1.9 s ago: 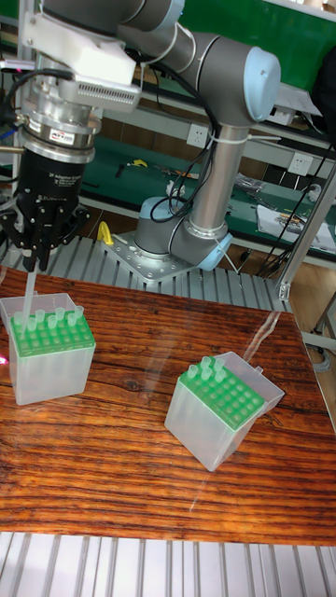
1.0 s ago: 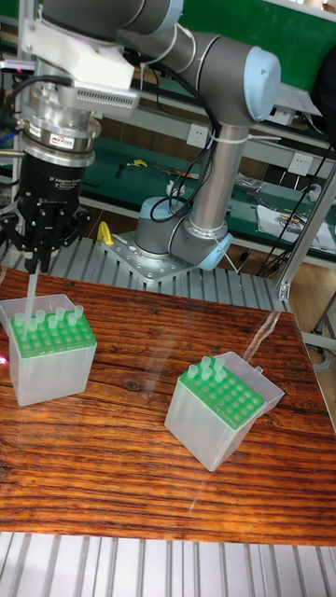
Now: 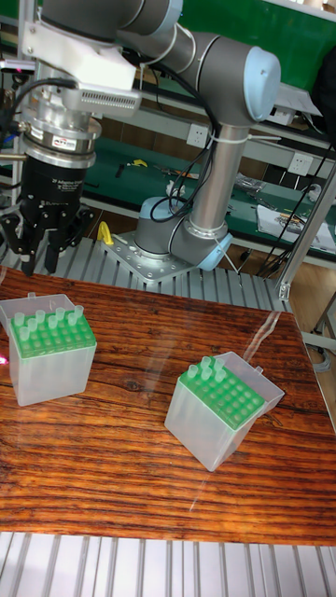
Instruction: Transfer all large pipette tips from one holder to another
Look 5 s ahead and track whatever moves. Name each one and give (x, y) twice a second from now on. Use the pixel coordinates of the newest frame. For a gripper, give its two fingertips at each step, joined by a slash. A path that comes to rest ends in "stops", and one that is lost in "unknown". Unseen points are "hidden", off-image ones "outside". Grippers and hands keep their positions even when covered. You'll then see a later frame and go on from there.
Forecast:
black two-finger gripper: (28, 274)/(50, 272) (65, 280)/(85, 279) (102, 286)/(120, 285) (125, 296)/(140, 295) (149, 306)/(159, 304) (171, 316)/(180, 314) (200, 328)/(209, 326) (225, 342)/(235, 339) (234, 361)/(244, 358) (233, 374)/(245, 370) (223, 374)/(237, 369)

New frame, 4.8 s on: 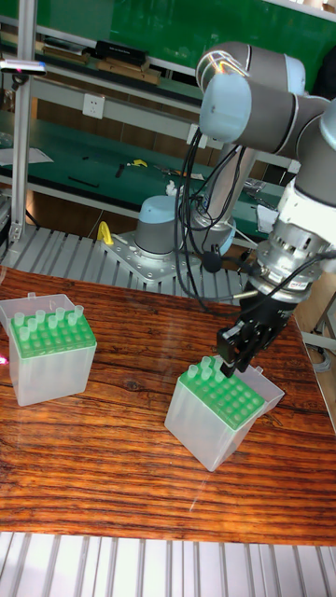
black two-finger gripper: (226, 375)/(240, 370) (219, 373)/(233, 368) (213, 373)/(227, 367) (216, 377)/(230, 372) (220, 382)/(233, 377) (221, 384)/(234, 379) (219, 386)/(232, 379) (218, 384)/(230, 378) (216, 383)/(227, 377) (216, 381)/(226, 376) (218, 376)/(227, 371)

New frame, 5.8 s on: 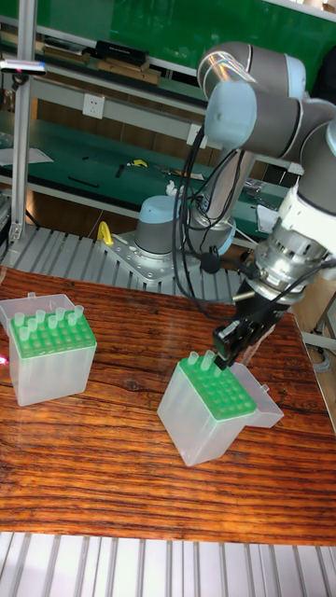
clear large pipette tip: (214, 381) (218, 370) (221, 360) (221, 348) (228, 342) (239, 338) (251, 335) (253, 336) (248, 341) (244, 345) (220, 346)
black two-finger gripper: (221, 368)/(229, 364) (227, 355)/(235, 351) (230, 341)/(239, 338) (230, 328)/(239, 325) (235, 319)/(245, 316) (245, 313)/(255, 310) (254, 306)/(264, 304) (253, 306)/(265, 304) (247, 310)/(258, 309) (240, 315)/(252, 313) (216, 316)/(229, 314)

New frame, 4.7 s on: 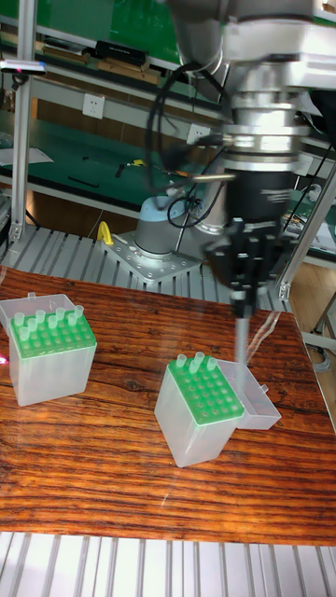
clear large pipette tip: (242, 347) (206, 345) (167, 339) (122, 323) (77, 306) (50, 296) (48, 295) (47, 295) (48, 296) (48, 302) (47, 323)
black two-finger gripper: (238, 316)/(250, 315) (202, 315)/(215, 314) (165, 311)/(178, 310) (119, 295)/(133, 293) (74, 278)/(88, 276) (46, 268)/(60, 266) (45, 269)/(58, 267) (44, 270)/(57, 269) (44, 272)/(57, 270) (44, 274)/(57, 272) (42, 276)/(58, 274)

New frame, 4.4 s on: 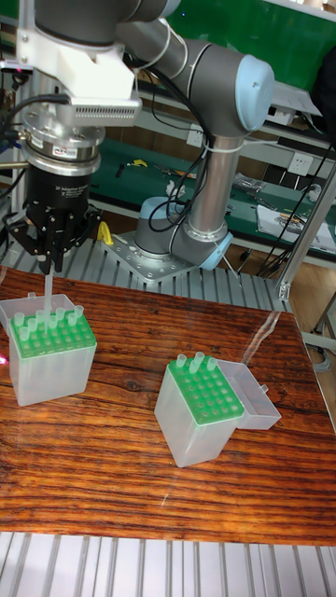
clear large pipette tip: (48, 297) (47, 318) (46, 339) (46, 352) stops
black two-finger gripper: (45, 273)/(57, 271) (43, 276)/(58, 273) (41, 279)/(59, 276) (42, 283)/(62, 279) (48, 289)/(69, 285) (68, 303)/(85, 299) (97, 323)/(114, 320) (120, 338)/(134, 336) (131, 346)/(143, 345) (130, 349)/(141, 347) (165, 356)/(176, 354)

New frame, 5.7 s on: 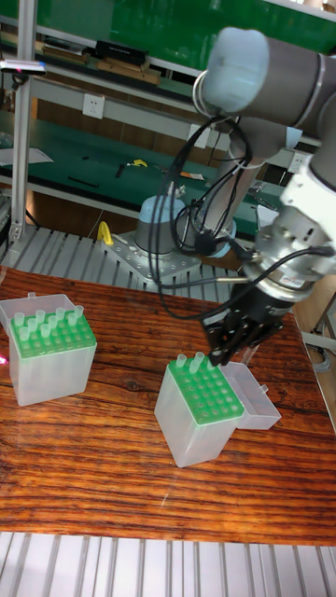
black two-finger gripper: (214, 365)/(224, 364) (221, 358)/(234, 356) (218, 360)/(232, 357) (213, 366)/(226, 361) (211, 369)/(224, 364) (211, 370)/(224, 364) (210, 368)/(222, 363) (211, 369)/(222, 363) (210, 369)/(222, 363) stops

